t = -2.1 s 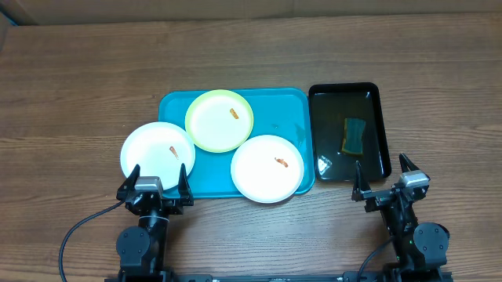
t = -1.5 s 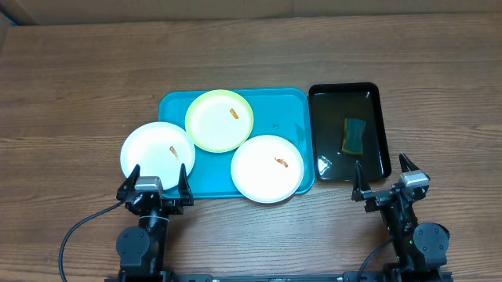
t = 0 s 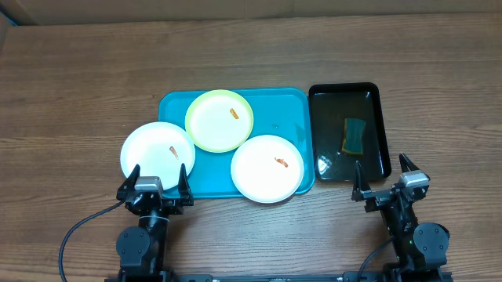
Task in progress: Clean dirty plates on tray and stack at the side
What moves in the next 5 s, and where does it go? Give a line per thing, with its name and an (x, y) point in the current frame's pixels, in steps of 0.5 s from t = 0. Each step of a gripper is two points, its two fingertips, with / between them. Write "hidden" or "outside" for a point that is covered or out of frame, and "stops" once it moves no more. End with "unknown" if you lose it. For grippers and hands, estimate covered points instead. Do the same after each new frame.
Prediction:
robot's right gripper: (357, 163)/(398, 156) (357, 163)/(398, 156) (357, 163)/(398, 156) (357, 163)/(398, 156) (357, 163)/(398, 156) (357, 163)/(398, 156) (357, 163)/(398, 156) (357, 163)/(398, 156) (357, 163)/(398, 156) (344, 170)/(382, 154) (363, 142)/(407, 135)

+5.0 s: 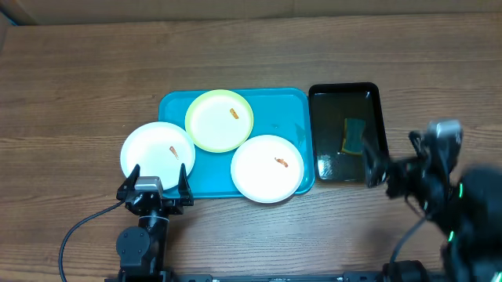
robot's right gripper: (363, 142)/(407, 135) (346, 120)/(375, 124) (346, 130)/(371, 135) (345, 145)/(364, 149) (345, 147)/(366, 151) (343, 127)/(367, 132) (348, 130)/(356, 132) (335, 122)/(365, 127) (336, 122)/(363, 127) (348, 125)/(350, 125) (340, 136)/(372, 142)

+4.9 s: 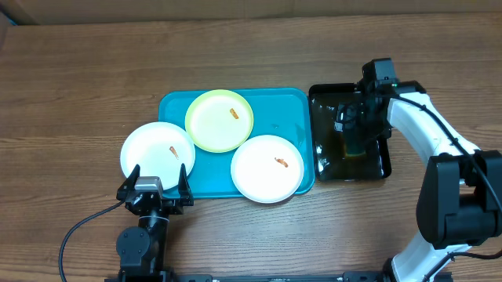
robot's left gripper: (140, 166)/(181, 165) (140, 166)/(181, 165) (140, 166)/(181, 165) (140, 166)/(181, 165) (139, 165)/(180, 164) (139, 160)/(183, 161) (163, 161)/(203, 168) (202, 139)/(219, 134) (225, 184)/(238, 182) (227, 179)/(239, 176) (226, 184)/(237, 180)
robot's right gripper: (338, 128)/(370, 134) (338, 147)/(365, 153) (339, 155)/(359, 159) (343, 158)/(357, 161) (334, 138)/(368, 143) (333, 135)/(367, 141) stops

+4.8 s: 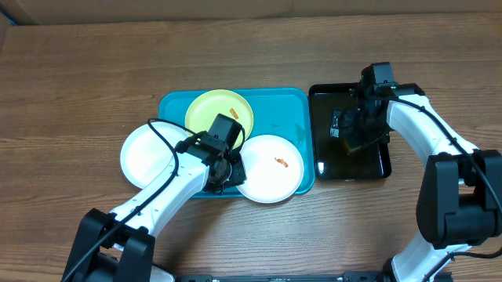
green and yellow sponge: (353, 136) (353, 136) (353, 136) (351, 136) (348, 137) (347, 137) (351, 136) (351, 136) (352, 134) (354, 126) (341, 128)
robot's right gripper: (331, 132)/(365, 138) (331, 132)/(365, 138) (331, 130)/(365, 136) (334, 138)/(361, 141) (334, 136)/(364, 142) (339, 139)/(358, 142) (352, 139)/(352, 139) (352, 138)/(353, 138) (353, 138)/(353, 138) (353, 129)/(353, 129) (340, 128)/(340, 128)

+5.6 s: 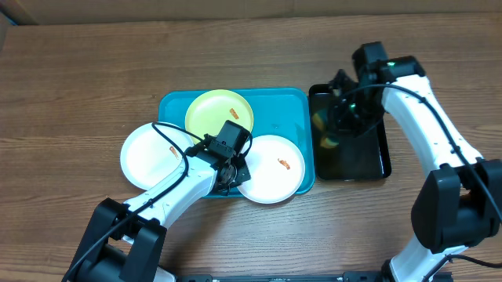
green and yellow sponge: (325, 129) (296, 142) (294, 153) (294, 157) (289, 158) (282, 160) (274, 168) (300, 133) (339, 131) (349, 139) (350, 138)
robot's right gripper: (324, 135)/(325, 135) (292, 146)/(292, 146) (300, 155)/(300, 155) (297, 158)/(297, 158) (286, 162)/(292, 160) (290, 162)/(292, 161) (273, 178)/(274, 178) (294, 129)/(295, 129) (341, 133)/(342, 134) (341, 142)/(361, 146) (339, 134)/(374, 141)

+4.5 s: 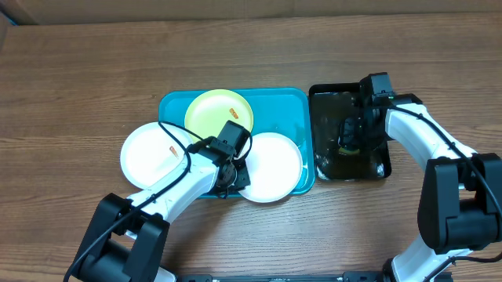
pinkish white plate: (267, 167) (268, 168) (268, 168) (277, 167) (281, 172) (275, 161) (268, 149) (279, 119) (307, 95) (335, 98) (347, 105)
robot's left gripper: (230, 186)/(238, 184) (226, 184)/(242, 181) (233, 183)/(248, 180) (234, 182)/(248, 180) (243, 180)/(243, 180) (242, 160)/(242, 160) (233, 145)/(233, 145) (240, 114)/(240, 114) (270, 88)/(270, 88) (309, 86)/(309, 86) (337, 88)/(337, 89)
robot's right gripper: (341, 142)/(361, 146) (339, 134)/(374, 141) (339, 134)/(374, 141) (339, 134)/(374, 141) (339, 134)/(374, 141) (339, 134)/(374, 141) (341, 118)/(375, 128) (409, 96)/(440, 119) (424, 97)/(454, 122) stops

